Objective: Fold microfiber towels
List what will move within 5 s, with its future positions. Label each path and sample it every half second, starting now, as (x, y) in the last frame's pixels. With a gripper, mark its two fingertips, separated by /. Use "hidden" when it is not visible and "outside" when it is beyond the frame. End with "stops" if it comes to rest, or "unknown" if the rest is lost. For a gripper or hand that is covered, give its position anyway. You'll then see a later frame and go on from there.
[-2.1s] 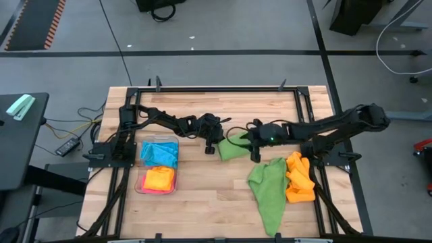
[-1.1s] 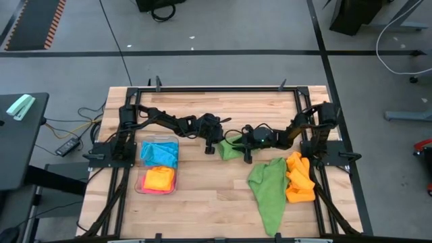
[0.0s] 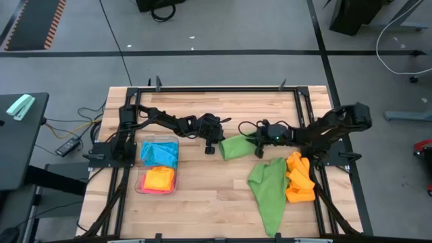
robot's right gripper: (246, 139)/(247, 136) (240, 137)/(241, 134) (223, 148)/(224, 144) (223, 149)/(223, 145) (222, 148)/(222, 144) (221, 156)/(221, 152) (223, 156)/(223, 153) (234, 157)/(234, 154) (247, 140)/(248, 136) (259, 136)/(260, 134) (259, 130)/(260, 128)

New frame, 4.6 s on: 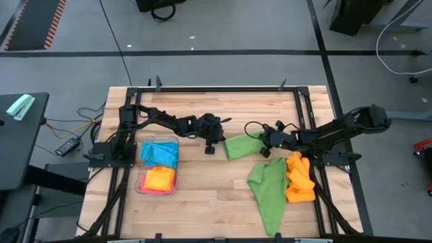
folded green microfiber towel: (244, 145) (244, 145) (243, 146) (243, 150) (242, 157) (243, 165) stops
robot's left gripper: (223, 144)/(223, 144) (223, 144)/(223, 144) (223, 144)/(223, 144) (223, 143)/(223, 144) (221, 141)/(221, 142) (221, 158)/(220, 160) (224, 169)/(219, 174) (229, 180)/(223, 187) (236, 178)/(231, 186) (235, 175)/(228, 183) (234, 176)/(228, 183)
robot's right gripper: (259, 136)/(260, 135) (260, 132)/(261, 130) (247, 134)/(248, 133) (230, 143)/(231, 142) (226, 162)/(226, 161) (230, 171)/(229, 168) (241, 165)/(242, 163) stops

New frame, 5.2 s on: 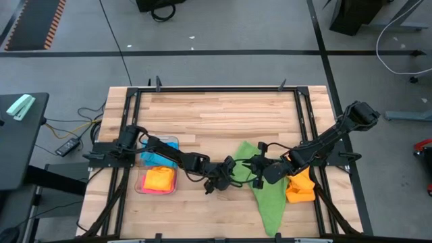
folded green microfiber towel: (245, 165) (246, 165) (241, 167) (236, 169) (232, 172) (233, 172) (236, 170) (236, 167) stops
robot's left gripper: (233, 176)/(227, 183) (230, 172)/(228, 175) (226, 172)/(225, 173) (221, 180)/(220, 181) (215, 184)/(214, 185) (221, 179)/(220, 180) (228, 172)/(227, 173) (233, 162)/(232, 163) (236, 158)/(235, 159) (236, 156)/(234, 160) (236, 151)/(232, 158)

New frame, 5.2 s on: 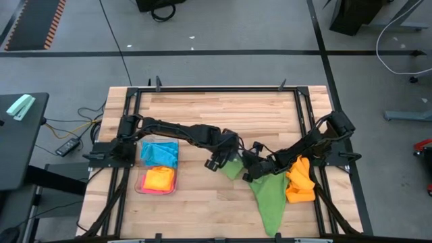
robot's left gripper: (229, 151)/(225, 157) (223, 156)/(222, 158) (222, 153)/(222, 154) (227, 167)/(226, 169) (233, 160)/(232, 162) (230, 162)/(229, 164) (230, 167)/(228, 170) (226, 159)/(224, 166) (219, 165)/(218, 169) (216, 163)/(216, 165) (209, 155)/(209, 157)
robot's right gripper: (240, 160)/(240, 158) (243, 159)/(244, 157) (252, 155)/(253, 153) (255, 154)/(255, 152) (245, 166)/(245, 164) (237, 171)/(237, 169) (241, 169)/(241, 167) (239, 176)/(237, 167) (240, 176)/(235, 167) (236, 174)/(231, 163) (232, 178)/(225, 169)

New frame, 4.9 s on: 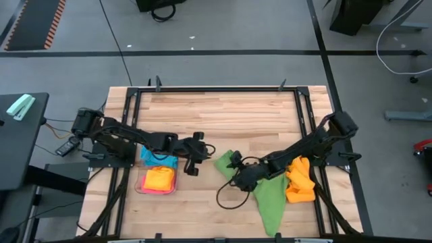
folded green microfiber towel: (227, 165) (227, 165) (227, 163) (227, 163) (225, 161) (221, 158) (218, 157) (216, 156) (212, 154) (192, 151) (173, 167)
robot's left gripper: (211, 156)/(211, 158) (207, 155)/(207, 156) (208, 154)/(208, 156) (208, 154)/(208, 156) (209, 161)/(208, 164) (213, 156)/(211, 168) (214, 151)/(213, 164) (216, 153)/(215, 161) (211, 154)/(211, 156) (191, 152)/(192, 154) (163, 175)/(163, 176)
robot's right gripper: (232, 177)/(227, 167) (236, 176)/(229, 167) (239, 173)/(232, 165) (236, 168)/(231, 163) (229, 165)/(229, 164) (225, 161)/(225, 159) (218, 162)/(218, 160) (215, 163)/(214, 160) (220, 161)/(218, 152) (227, 150)/(226, 142) (229, 151)/(227, 142)

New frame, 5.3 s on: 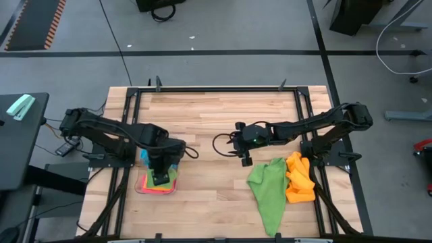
folded green microfiber towel: (162, 177) (156, 182) (154, 185) (156, 184) (158, 182) stops
robot's left gripper: (161, 179)/(161, 181) (160, 185)/(160, 186) (155, 191)/(155, 191) (154, 188)/(155, 188) (158, 183)/(159, 186) (157, 182)/(160, 189) (157, 177)/(160, 184) (155, 175)/(158, 183) (156, 174)/(158, 182) (157, 168)/(159, 178) (153, 170)/(156, 182)

